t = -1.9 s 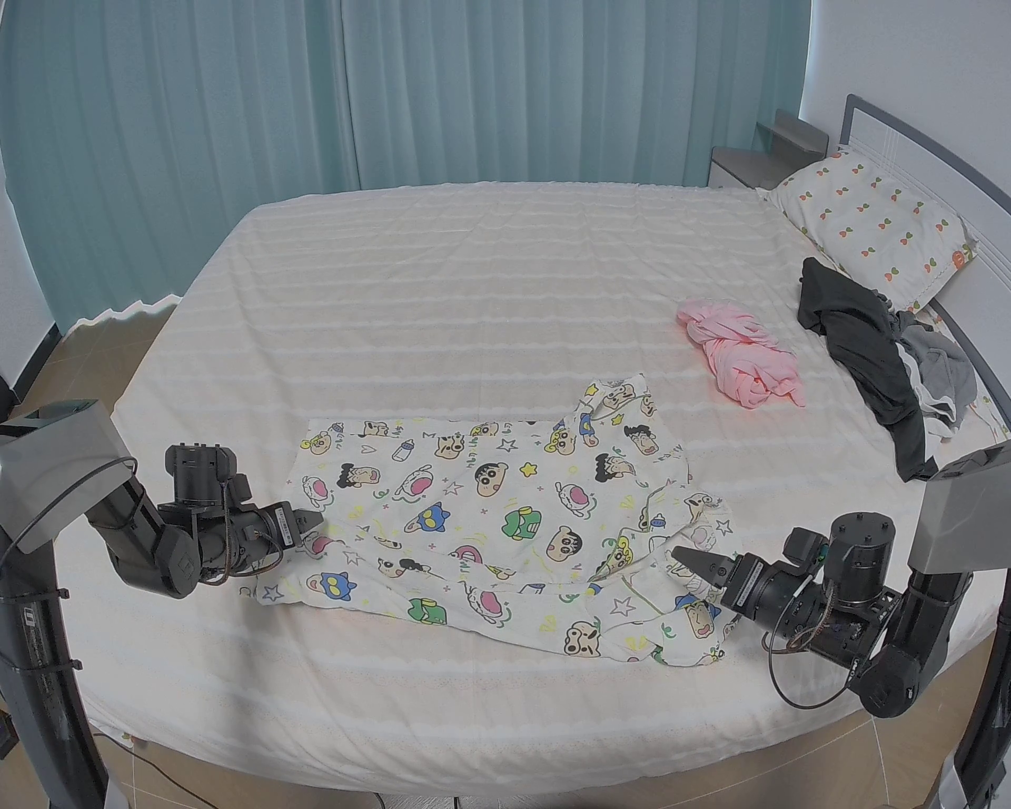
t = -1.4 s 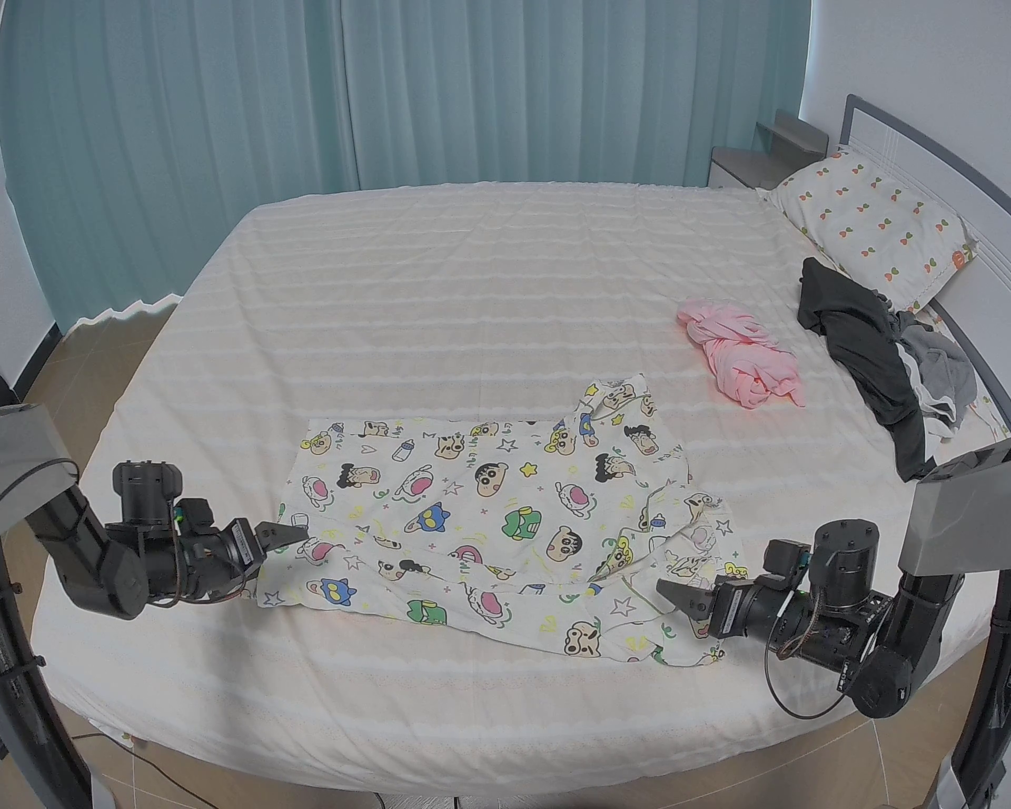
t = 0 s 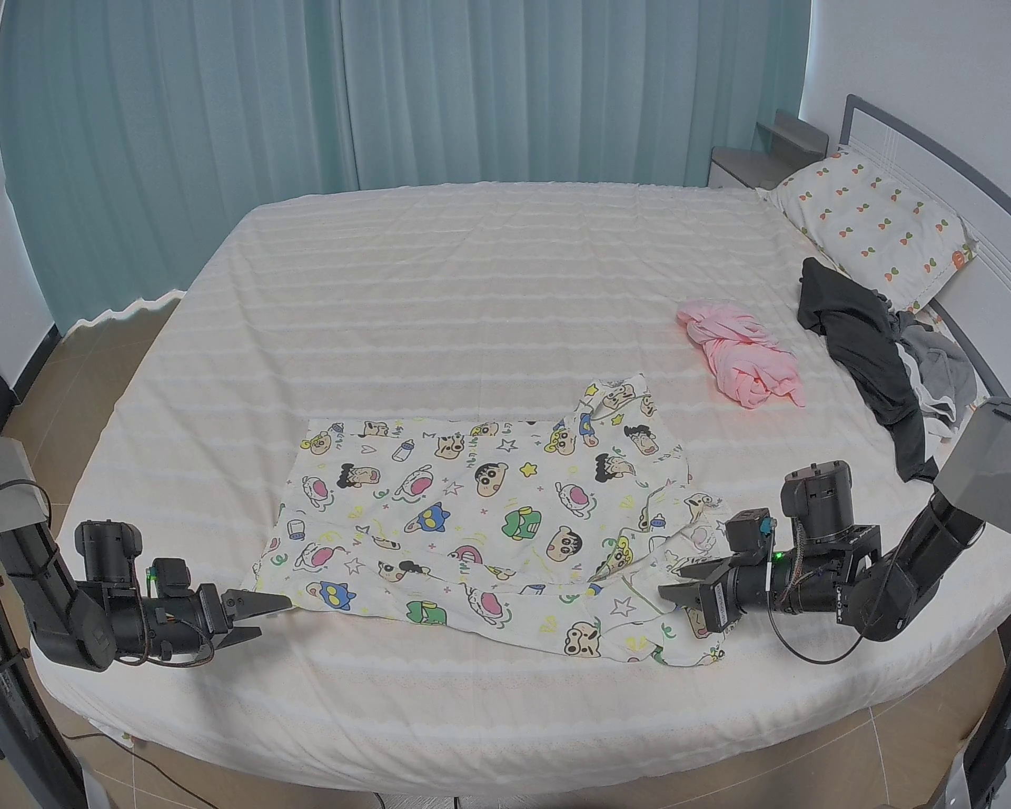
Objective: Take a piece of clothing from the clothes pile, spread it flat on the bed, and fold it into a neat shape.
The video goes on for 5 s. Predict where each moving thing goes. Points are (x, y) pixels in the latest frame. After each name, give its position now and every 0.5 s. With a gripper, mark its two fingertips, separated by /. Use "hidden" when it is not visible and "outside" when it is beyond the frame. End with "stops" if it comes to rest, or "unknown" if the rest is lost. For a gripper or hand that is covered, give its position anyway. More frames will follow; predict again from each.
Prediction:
robot's left gripper: (259, 630)/(287, 602) (260, 632)/(288, 604) (261, 634)/(289, 606) (262, 639)/(292, 617) (264, 647)/(295, 626) (264, 650)/(297, 630) stops
robot's right gripper: (662, 588)/(682, 574) (632, 609)/(684, 568) (652, 579)/(654, 577) (646, 535)/(648, 534) (645, 508)/(648, 507) (653, 547)/(655, 545) (599, 635)/(639, 615) (611, 624)/(687, 611) (654, 595)/(715, 597) (663, 607)/(713, 610) (693, 623)/(696, 623)

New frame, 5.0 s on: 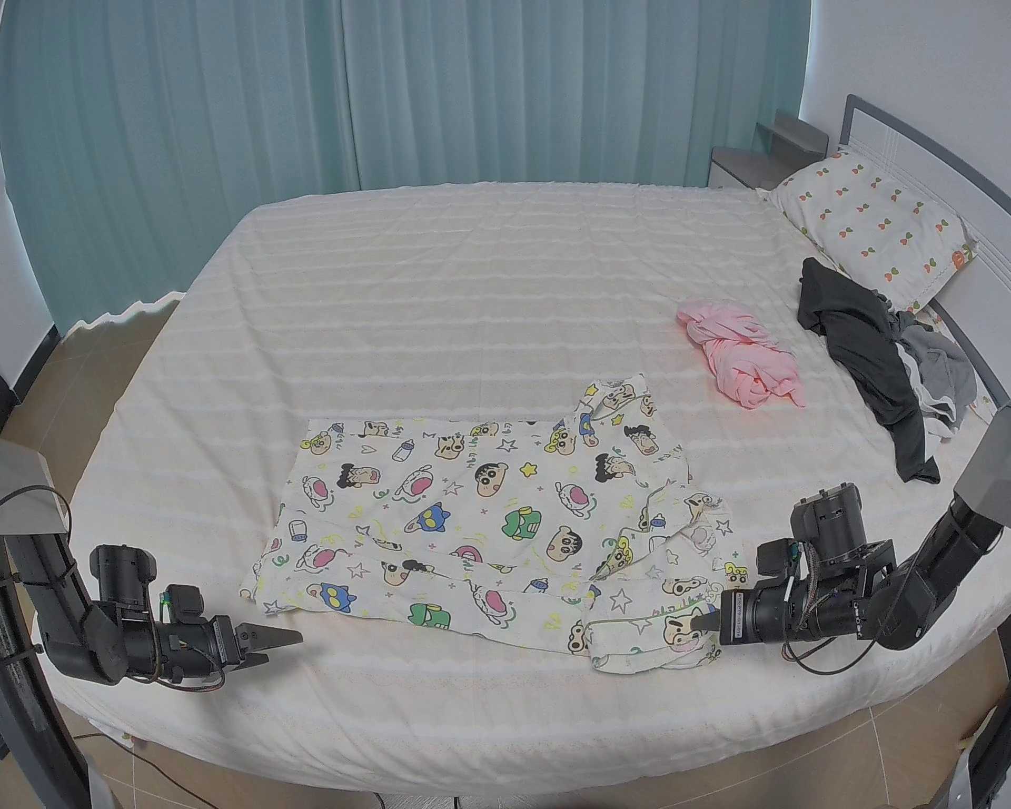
robot's right gripper: (693, 623)/(696, 623) (685, 657)/(712, 652) (675, 625)/(727, 618) (655, 618)/(697, 616) (661, 623)/(668, 624) (664, 602)/(666, 602) (688, 576)/(690, 576) (688, 547)/(689, 548) (689, 551)/(690, 551) (674, 556)/(702, 565) (685, 539)/(721, 551)

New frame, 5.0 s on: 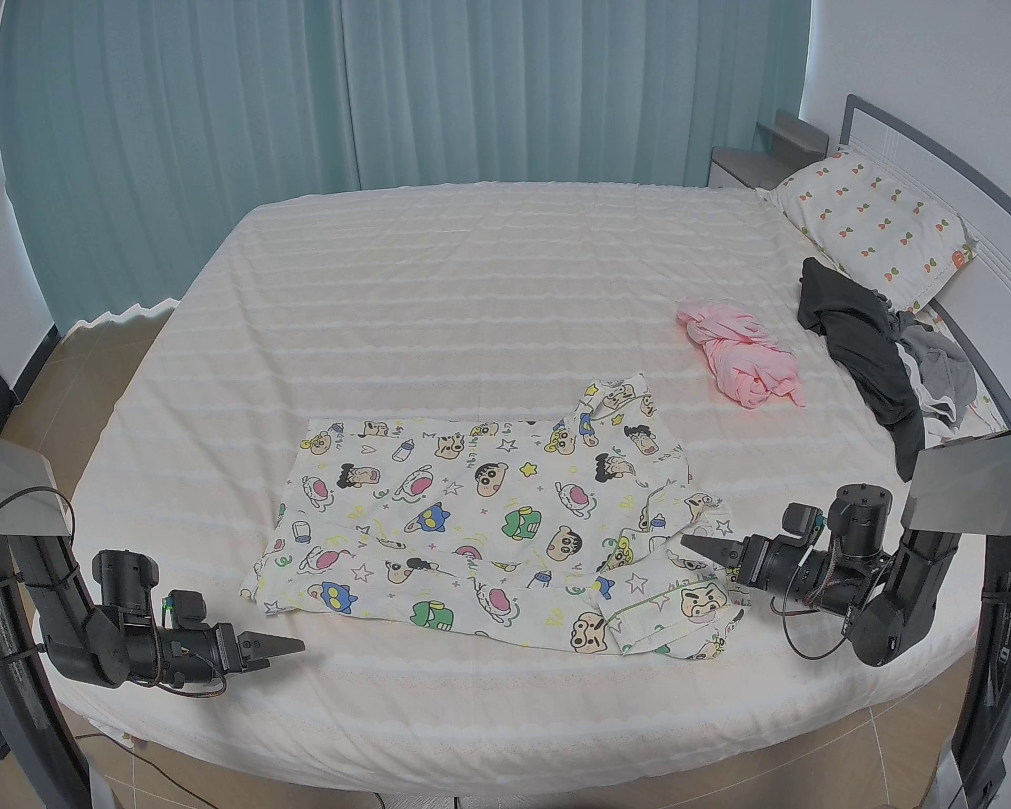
white cartoon-print shirt: (501, 525) (501, 525) (501, 525) (501, 528) (501, 533) (501, 576) (501, 599) stops
robot's left gripper: (267, 662)/(301, 645) (267, 662)/(301, 645) (267, 662)/(301, 645) (268, 653)/(301, 633) (262, 622)/(288, 589) (261, 619)/(288, 587) (244, 584)/(273, 558) (241, 499)/(283, 474) (274, 488)/(324, 475) (289, 502)/(338, 490) (318, 505)/(331, 502)
robot's right gripper: (685, 539)/(721, 551) (636, 574)/(677, 575) (605, 605)/(648, 612) (621, 576)/(661, 585) (637, 561)/(676, 570) (639, 558)/(677, 568) (639, 557)/(678, 567) (639, 558)/(678, 567) (638, 562)/(677, 570) (631, 554)/(671, 563) (647, 493)/(688, 515)

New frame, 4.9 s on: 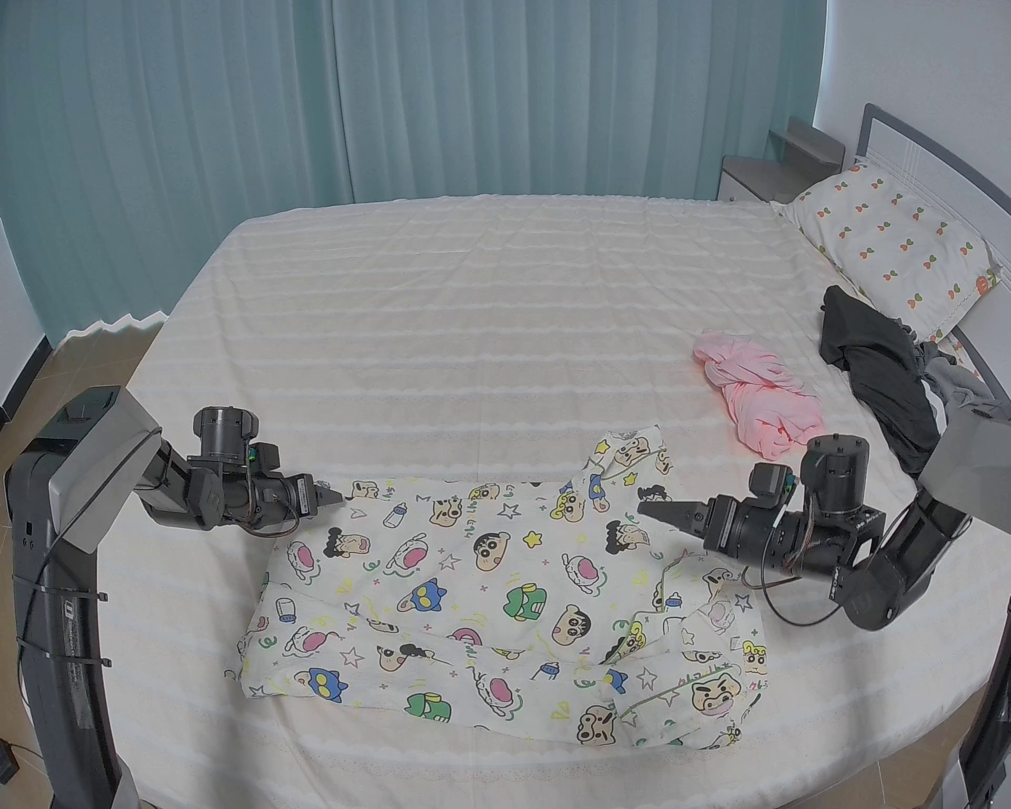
white cartoon-print shirt: (501, 602) (499, 601) (498, 599) (498, 599) (497, 599) (496, 601) (495, 603) (494, 614) (494, 635) (496, 642) (498, 648)
robot's left gripper: (307, 506)/(340, 499) (311, 491)/(313, 491) (302, 479)/(304, 478) (301, 484)/(304, 483) (298, 482)/(300, 481) (290, 473)/(293, 472) (286, 475)/(288, 474) (276, 493)/(278, 492) (273, 535)/(275, 535) (273, 580)/(275, 580) (278, 604)/(281, 605)
robot's right gripper: (642, 508)/(682, 527) (657, 466)/(704, 490) (632, 476)/(681, 496) (634, 487)/(647, 492) (643, 473)/(645, 474) (650, 465)/(652, 466) (660, 464)/(661, 465) (675, 494)/(676, 495) (681, 556)/(683, 557) (690, 624)/(692, 624) (695, 645)/(697, 645)

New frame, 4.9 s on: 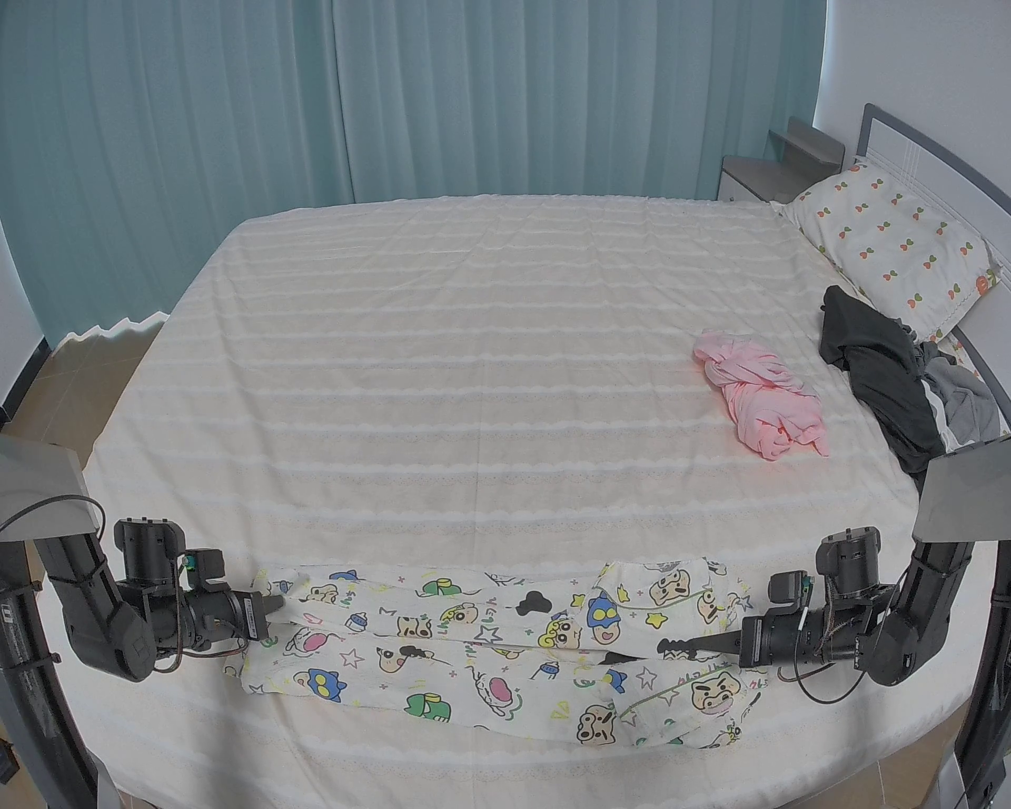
robot's left gripper: (277, 598)/(279, 598) (266, 620)/(304, 622) (246, 586)/(288, 562) (223, 568)/(261, 546) (237, 560)/(275, 549) (246, 567)/(288, 569) (273, 577)/(277, 577) (252, 565)/(254, 565) (245, 545)/(247, 546) (245, 499)/(247, 500) (251, 476)/(253, 476)
robot's right gripper: (694, 642)/(696, 642) (682, 644)/(716, 644) (696, 598)/(742, 597) (686, 595)/(734, 595) (680, 598)/(727, 599) (675, 617)/(722, 616) stops

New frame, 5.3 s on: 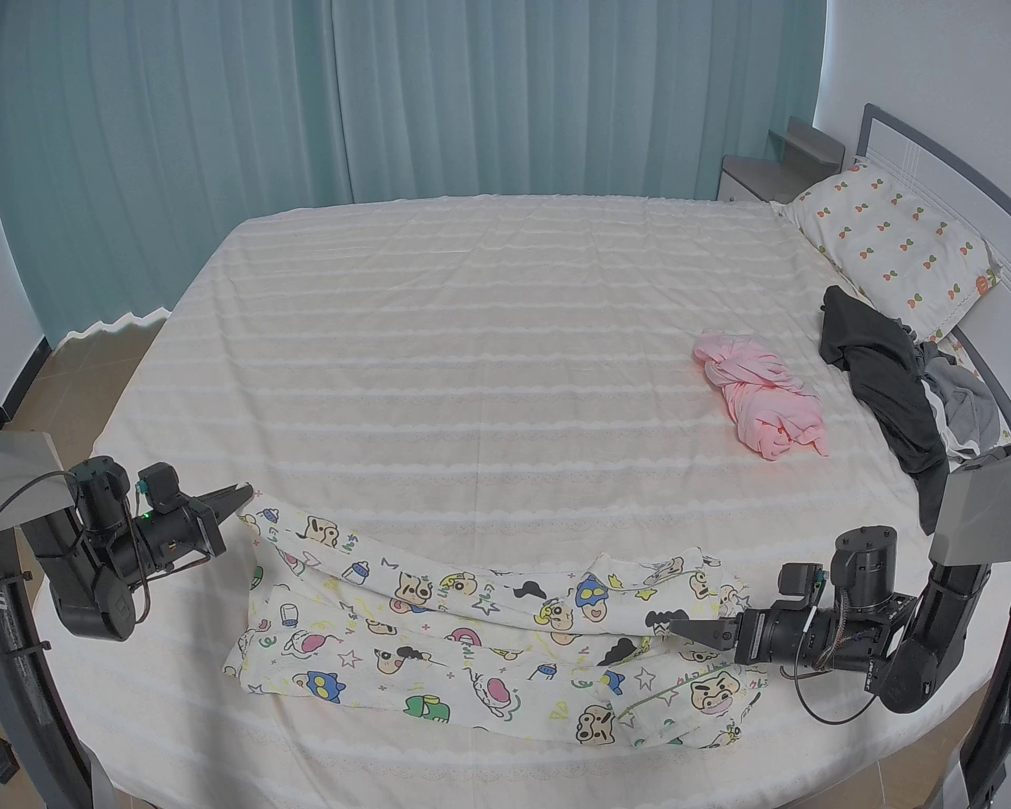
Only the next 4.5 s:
robot's left gripper: (246, 487)/(248, 488) (245, 572)/(246, 572) (248, 605)/(251, 605) (217, 616)/(252, 619) (227, 642)/(267, 663) (243, 658)/(283, 680) (264, 677)/(278, 684) (254, 672)/(256, 673) (240, 673)/(242, 674) (240, 684)/(242, 685)

